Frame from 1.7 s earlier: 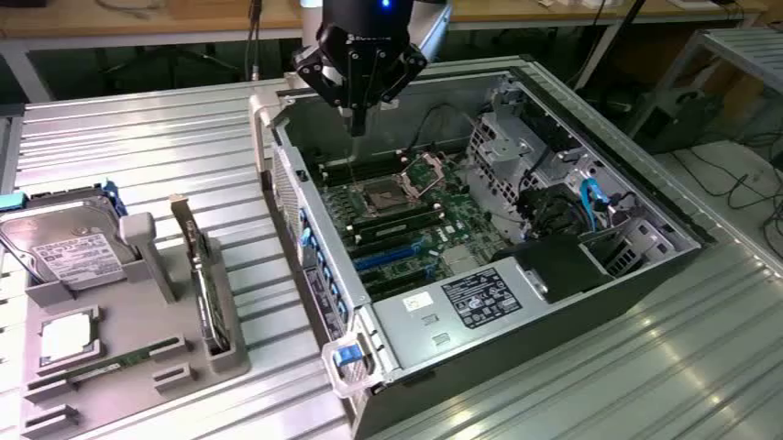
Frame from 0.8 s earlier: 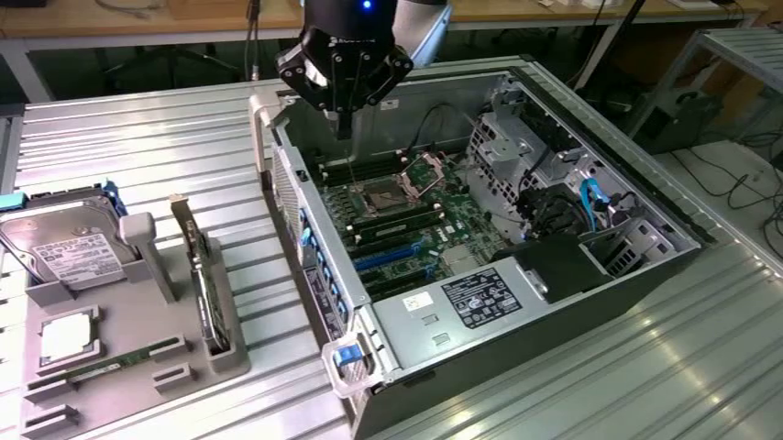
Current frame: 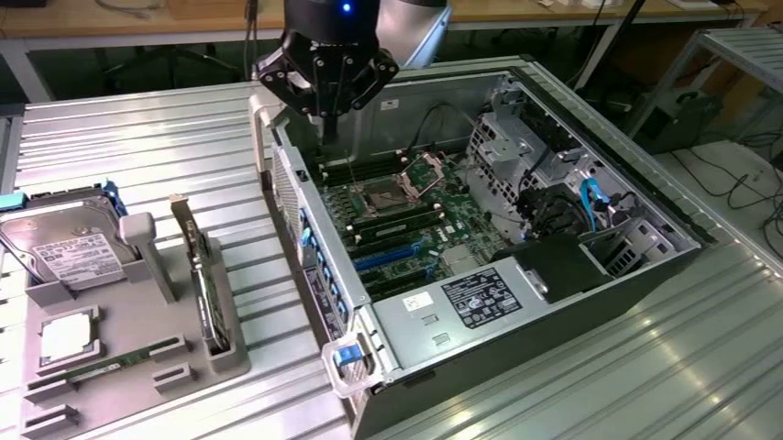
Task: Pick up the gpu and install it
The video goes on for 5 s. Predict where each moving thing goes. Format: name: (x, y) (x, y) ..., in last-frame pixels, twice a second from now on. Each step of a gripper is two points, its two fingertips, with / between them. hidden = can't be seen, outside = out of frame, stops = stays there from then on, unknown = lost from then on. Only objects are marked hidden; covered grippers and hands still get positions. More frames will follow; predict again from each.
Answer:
gripper: (328, 139)/(327, 139) (323, 142)/(322, 142) (320, 148)/(320, 148) (317, 153)/(317, 153) (313, 157)/(312, 157) (308, 160)/(307, 160) (302, 163)/(301, 163) (292, 167)/(291, 167) (282, 170)/(281, 170) (272, 174)/(271, 174) (260, 178)/(259, 178)

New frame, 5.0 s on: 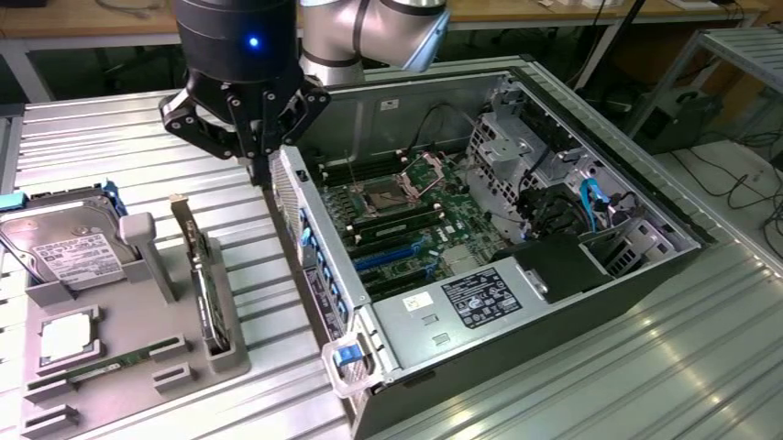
gripper: (260, 178)/(259, 178) (243, 182)/(243, 182) (224, 186)/(223, 186) (201, 191)/(200, 191) (183, 196)/(182, 196) (167, 200)/(167, 200) (160, 202)/(159, 202) stops

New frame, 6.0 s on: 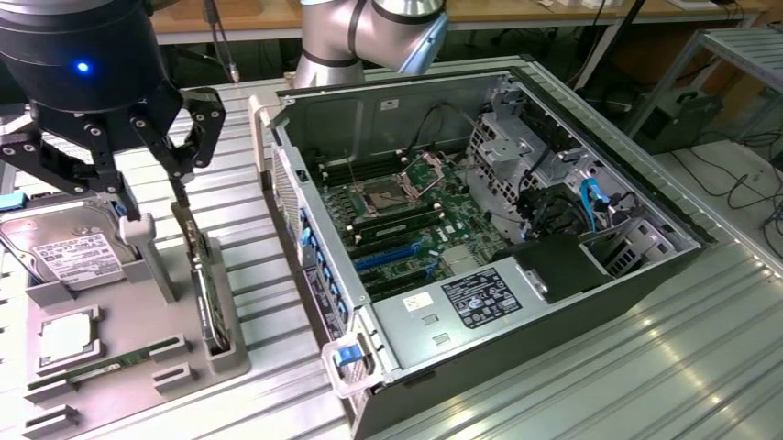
gripper: (180, 201)/(139, 211) (195, 198)/(124, 216) (197, 205)/(128, 222) (201, 212)/(134, 230) (205, 219)/(139, 237) (209, 230)/(144, 248) (211, 236)/(147, 254) (213, 242)/(151, 260) (215, 247)/(154, 265) (217, 253)/(157, 271) (219, 258)/(160, 276)

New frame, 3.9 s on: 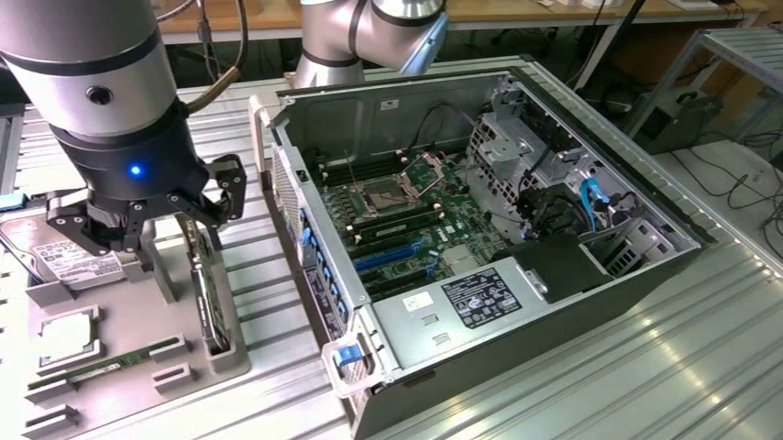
gripper: (215, 246)/(153, 264) (217, 251)/(157, 269) (219, 257)/(160, 275) (220, 262)/(162, 280) (222, 269)/(166, 287) (224, 274)/(169, 292) (225, 278)/(171, 296) (227, 283)/(174, 301) (228, 287)/(176, 305) stops

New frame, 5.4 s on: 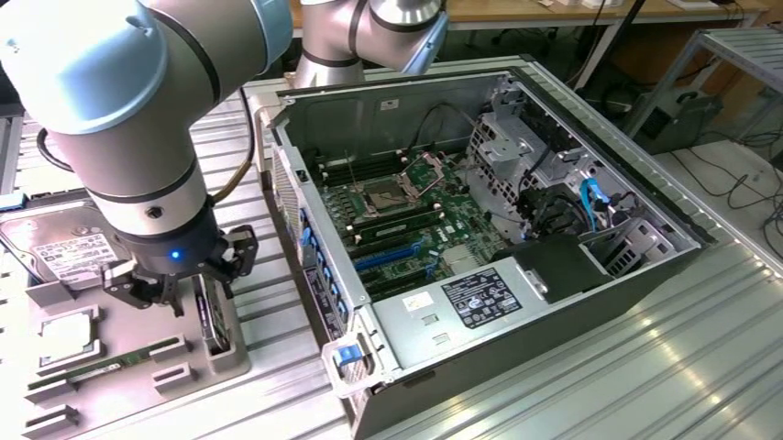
graphics card: (204, 285) (204, 285) (204, 285) (204, 285) (205, 285) (205, 286) (205, 286) (205, 284) (202, 279) (200, 273) (197, 267)
gripper: (227, 293)/(183, 309) (225, 295)/(188, 308) (222, 296)/(192, 307) (220, 297)/(197, 305) (219, 298)/(202, 304) (219, 298)/(203, 304) (219, 298)/(203, 304) (218, 296)/(202, 302) (216, 290)/(199, 295) (213, 282)/(196, 288) (210, 273)/(192, 279)

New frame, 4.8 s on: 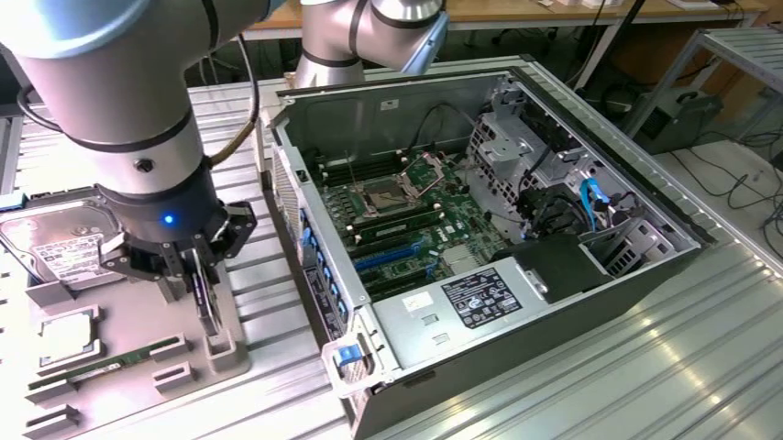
graphics card: (198, 270) (195, 263) (193, 256) (190, 248) (187, 240) (183, 231) (179, 219) (174, 207) (169, 196) (166, 185) (163, 177)
gripper: (211, 276)/(194, 282) (209, 269)/(190, 275) (207, 262)/(188, 268) (204, 254)/(184, 260) (201, 246)/(181, 252) (198, 236)/(177, 242) (193, 222)/(171, 228) (188, 206)/(165, 212) (183, 193)/(159, 199) (178, 179)/(153, 184) (174, 167)/(148, 172)

